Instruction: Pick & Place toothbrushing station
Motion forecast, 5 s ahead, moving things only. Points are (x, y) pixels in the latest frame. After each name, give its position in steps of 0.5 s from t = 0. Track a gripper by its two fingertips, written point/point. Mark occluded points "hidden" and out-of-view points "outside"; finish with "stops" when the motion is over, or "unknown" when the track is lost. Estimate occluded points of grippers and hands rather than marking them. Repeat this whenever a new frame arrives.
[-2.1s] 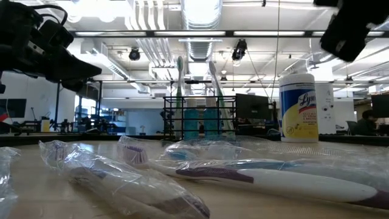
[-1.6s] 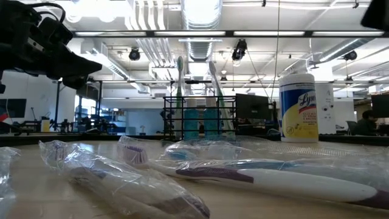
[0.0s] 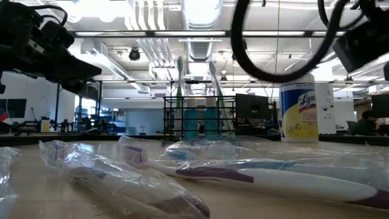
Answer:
wrapped orange toothbrush: hidden hidden (342, 60) (324, 26) (317, 12) (322, 21) (329, 30) (330, 36) (330, 39) (317, 35) (286, 27)
robot's left gripper: (97, 74)/(97, 74) (97, 74)/(97, 74) (97, 75)/(97, 75) (97, 76)/(97, 76) (97, 81)/(97, 81) (97, 80)/(97, 80) (102, 60)/(102, 60) (103, 46)/(103, 46) (103, 47)/(103, 46) (105, 51)/(105, 51) (106, 61)/(106, 61)
robot's right gripper: outside outside (384, 114)/(383, 114) outside outside outside outside (331, 6)/(330, 7) (332, 6)/(332, 7) outside outside

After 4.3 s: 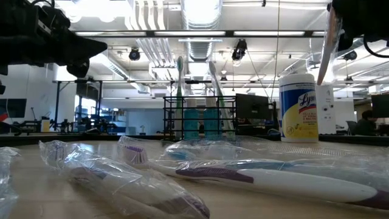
wrapped orange toothbrush: (329, 38) (298, 30) (267, 23) (246, 35) (230, 60) (223, 79) (222, 93) stops
robot's left gripper: (105, 50)/(104, 50) (105, 56)/(105, 55) (106, 63)/(106, 63) (107, 69)/(107, 68) (107, 70)/(107, 70) (107, 71)/(107, 71) (108, 72)/(107, 71) (108, 72)/(108, 72) (107, 73)/(107, 73) (107, 78)/(107, 77) (108, 77)/(107, 77)
robot's right gripper: (332, 3)/(332, 4) outside outside (228, 4)/(228, 4) (217, 41)/(217, 41) (219, 68)/(219, 68) (216, 84)/(216, 84) (217, 76)/(219, 78) (222, 62)/(225, 65) (255, 26)/(254, 30) (285, 16)/(283, 19)

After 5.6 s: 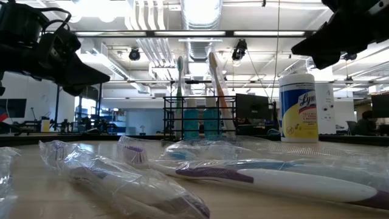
wrapped blue toothbrush: (298, 159) (298, 159) (298, 159) (298, 159) (298, 159) (298, 159) (297, 161) (295, 151) (283, 109) (267, 21) (246, 26)
robot's left gripper: (106, 81)/(106, 81) (106, 81)/(106, 81) (106, 81)/(106, 81) (107, 80)/(107, 80) (108, 83)/(108, 83) (104, 92)/(104, 91) (103, 93)/(103, 93) (103, 93)/(103, 93) (103, 94)/(103, 94) (106, 70)/(106, 69) (112, 28)/(100, 15)
robot's right gripper: (293, 50)/(293, 51) (283, 69)/(283, 69) (250, 92)/(249, 94) (252, 100)/(249, 111) (248, 93)/(247, 108) (253, 133)/(256, 144) (248, 164)/(252, 166) (244, 149)/(245, 150) (228, 83)/(228, 84) outside outside

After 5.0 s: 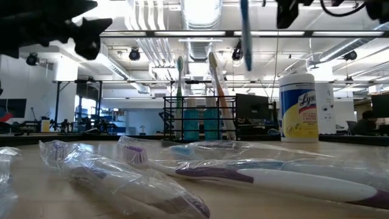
wrapped blue toothbrush: (246, 26) (196, 25) (181, 23) (179, 23) (174, 22) (141, 19) (93, 16) (82, 30) (81, 46) (91, 38) (116, 23)
robot's left gripper: (112, 28)/(100, 15) (149, 26)/(140, 10) (175, 11)/outside (184, 4)/outside outside outside outside (88, 23)/(87, 22) (87, 36)/(86, 35) (91, 32)/(90, 31) (120, 19)/(119, 17)
robot's right gripper: outside outside outside outside outside outside outside (283, 3)/(283, 3) (292, 22)/(292, 22) (294, 16)/(294, 16) (294, 16)/(294, 16)

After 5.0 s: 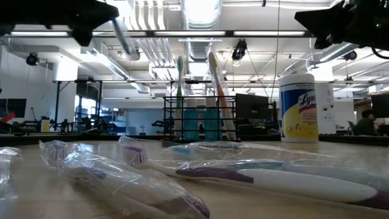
wrapped blue toothbrush: (116, 23) (168, 52) (173, 67) (174, 79) (175, 90) (176, 95) stops
robot's left gripper: (120, 19)/(119, 17) (170, 35)/(170, 35) (177, 52)/(178, 51) (179, 70)/(180, 70) (180, 79)/(182, 79) (179, 72)/(184, 70) (158, 45)/(155, 34) (114, 39)/(112, 34) (96, 44)/(96, 44) (92, 46)/(92, 46) (92, 49)/(92, 49)

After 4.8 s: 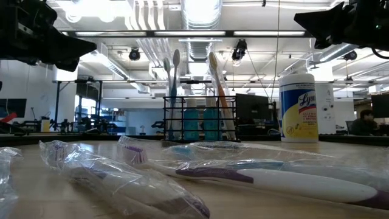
wrapped white and light blue toothbrush: (263, 164) (263, 164) (263, 164) (263, 164) (263, 164) (263, 164) (263, 164) (263, 164) (252, 119) (263, 26) (282, 14)
robot's left gripper: (92, 49)/(92, 49) (92, 47)/(92, 47) (92, 48)/(92, 48) (92, 47)/(92, 47) (93, 47)/(93, 47) (92, 54)/(92, 53) (90, 61)/(90, 61) stops
robot's right gripper: (294, 17)/(294, 17) (292, 24)/(292, 25) (290, 49)/(290, 49) (288, 41)/(288, 41) (261, 50)/(261, 50) (211, 85)/(213, 94) (204, 145)/(212, 151) (216, 160)/(218, 161) (209, 122)/(209, 122) outside outside

